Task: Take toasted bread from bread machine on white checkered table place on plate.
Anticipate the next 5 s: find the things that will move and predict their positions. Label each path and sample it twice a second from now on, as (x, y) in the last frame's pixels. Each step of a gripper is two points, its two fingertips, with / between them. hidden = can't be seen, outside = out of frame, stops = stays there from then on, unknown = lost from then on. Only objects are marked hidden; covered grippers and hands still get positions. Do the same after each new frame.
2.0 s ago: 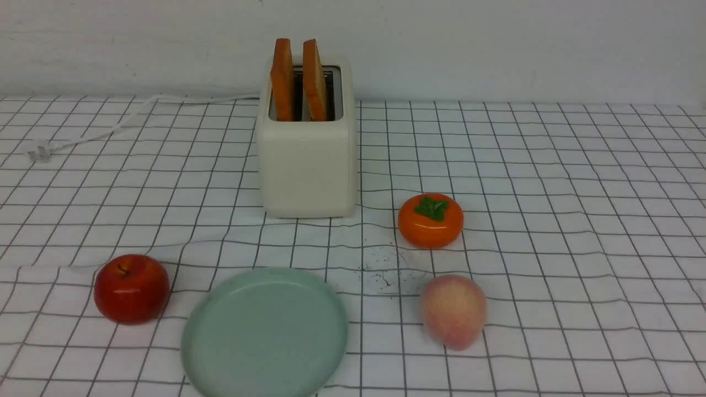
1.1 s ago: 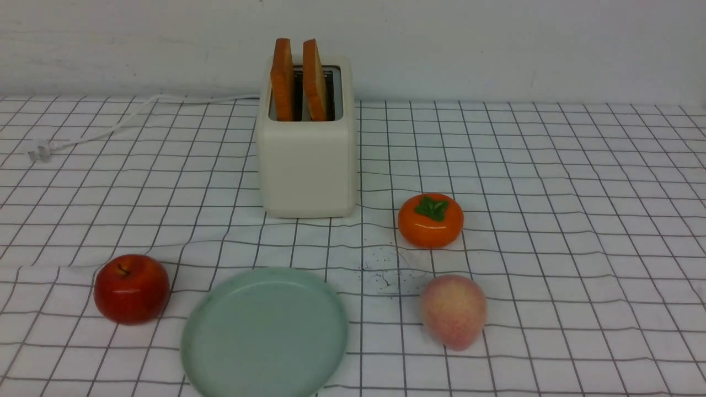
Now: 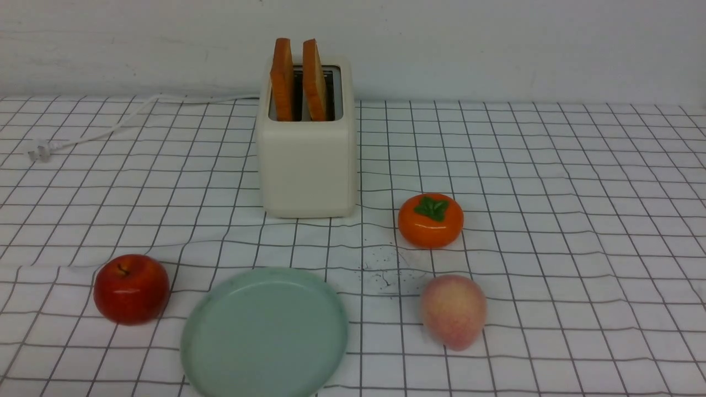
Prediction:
slice of toast: (284, 92) (284, 92) (284, 92) (284, 92) (284, 92) (284, 92) (284, 92) (284, 90) (273, 89) (218, 146) (211, 204)
robot's left gripper: outside outside outside outside (170, 97)/(170, 97) (251, 67)/(266, 65) (264, 77)/(296, 71) (279, 59)/(288, 58) (265, 7)/(274, 6) outside (242, 294)/(252, 293)

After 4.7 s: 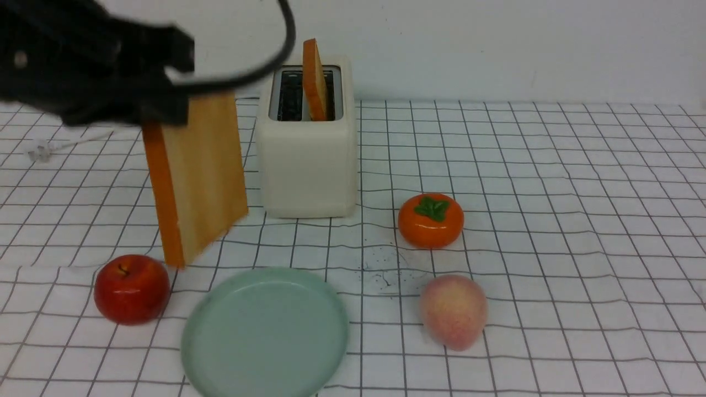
slice of toast: (196, 169) (220, 227) (244, 286) (264, 333) (271, 335) stops
slice of toast: (316, 92) (316, 92) (316, 92) (316, 92) (316, 92) (316, 91) (319, 91) (322, 91) (325, 87) (328, 79) (331, 70)
robot's left gripper: (170, 115)/(183, 113) (255, 295)/(265, 293) (247, 284)/(271, 280) (220, 249)/(275, 244) (207, 194)/(219, 195) outside outside outside stops
robot's right gripper: outside outside outside outside outside (492, 263)/(493, 263) (332, 113)/(354, 107) (286, 85)/(331, 75) (322, 75)/(341, 73) (326, 74)/(336, 73) (333, 52)/(343, 51)

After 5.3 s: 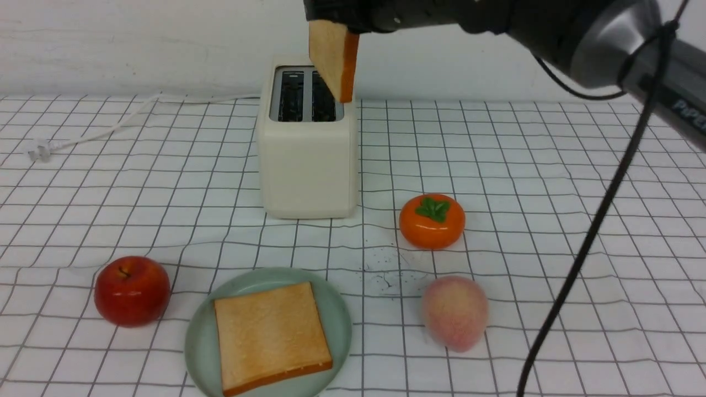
slice of toast: (333, 46) (302, 158) (263, 269) (229, 328) (256, 333) (270, 346) stops
robot's right gripper: (333, 4)/(343, 2) (305, 18)/(316, 13) (269, 220)/(278, 217) (246, 272)/(253, 272) (267, 288)/(297, 290) (367, 229)/(389, 222) outside outside outside outside outside

